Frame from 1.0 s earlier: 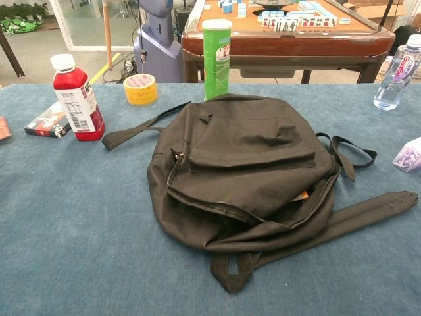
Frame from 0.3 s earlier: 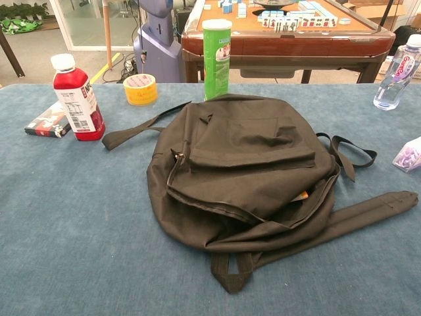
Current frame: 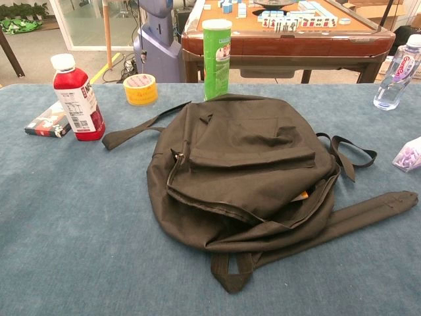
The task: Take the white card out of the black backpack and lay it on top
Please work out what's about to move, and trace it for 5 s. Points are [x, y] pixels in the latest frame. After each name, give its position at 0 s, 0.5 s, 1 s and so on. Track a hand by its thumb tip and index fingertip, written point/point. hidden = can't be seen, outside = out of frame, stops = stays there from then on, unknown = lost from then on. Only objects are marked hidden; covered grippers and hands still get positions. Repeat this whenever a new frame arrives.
black backpack: [242, 174] [242, 174] [242, 174] [242, 174] [242, 173] [241, 170] [241, 164] stops
left robot hand: outside [89, 186]/[135, 111] [154, 215]/[195, 160] [186, 207]/[217, 172] [203, 170]/[223, 157] [209, 121]/[220, 115] [203, 90]/[215, 88] [199, 88]/[211, 84] [200, 91]/[212, 88] [198, 93]/[210, 90] [196, 93]/[209, 89]
right robot hand: outside outside outside outside outside outside [371, 201]/[313, 152] [294, 194]/[260, 165] [274, 208]/[248, 170] [276, 211]/[252, 166] [266, 212]/[243, 169]

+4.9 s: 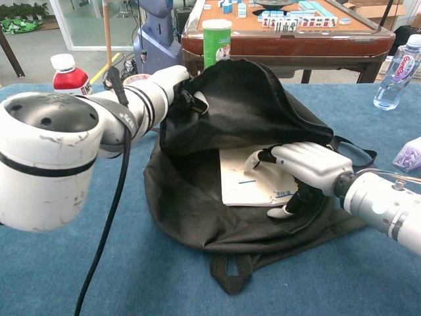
black backpack: [241, 163] [240, 161] [239, 157] [238, 155] [237, 148] [236, 145] [235, 148] [236, 156] [237, 165] stops
white booklet with yellow stripe: [257, 166] [256, 163] [253, 157] [252, 146] [252, 136] [253, 128] [277, 118] [323, 77] [353, 62] [317, 89] [271, 144]
left robot hand: [197, 93]/[209, 90] [195, 92]/[207, 89] [192, 92]/[204, 89] [192, 92]/[204, 88] [189, 87]/[201, 83] [184, 85]/[196, 81] [179, 92]/[191, 88] [177, 104]/[188, 93] [177, 125]/[189, 77] [122, 111]/[131, 54] [78, 104]/[86, 46]
right robot hand: [268, 213]/[245, 171] [261, 209]/[239, 164] [255, 199]/[234, 157] [251, 178]/[234, 150] [252, 151]/[244, 143] [253, 130]/[247, 126] [281, 74]/[271, 74] [330, 0]/[318, 0] outside [327, 8]/[314, 13] [292, 47]/[292, 3]

